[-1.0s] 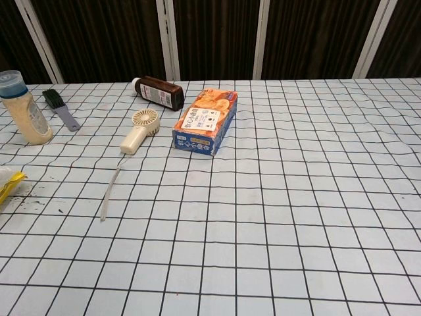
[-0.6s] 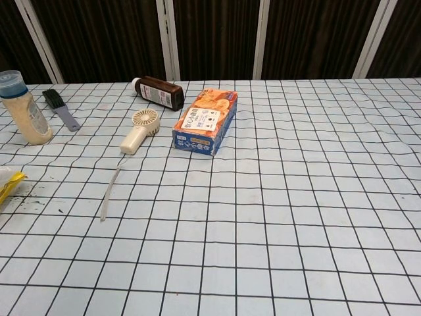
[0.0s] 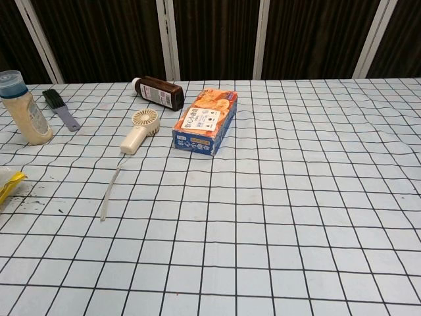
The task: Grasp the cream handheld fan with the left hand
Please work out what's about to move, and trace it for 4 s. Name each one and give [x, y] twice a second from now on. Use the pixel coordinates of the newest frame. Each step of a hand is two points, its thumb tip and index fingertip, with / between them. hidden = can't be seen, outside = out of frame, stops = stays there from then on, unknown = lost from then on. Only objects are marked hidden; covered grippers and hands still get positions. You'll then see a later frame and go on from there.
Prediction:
left robot hand: outside [75, 133]/[101, 102] [117, 145]/[137, 120] [120, 148]/[139, 124] [122, 150]/[140, 127] [121, 148]/[140, 124] [121, 149]/[139, 127] [120, 152]/[139, 128] [122, 138]/[140, 103]

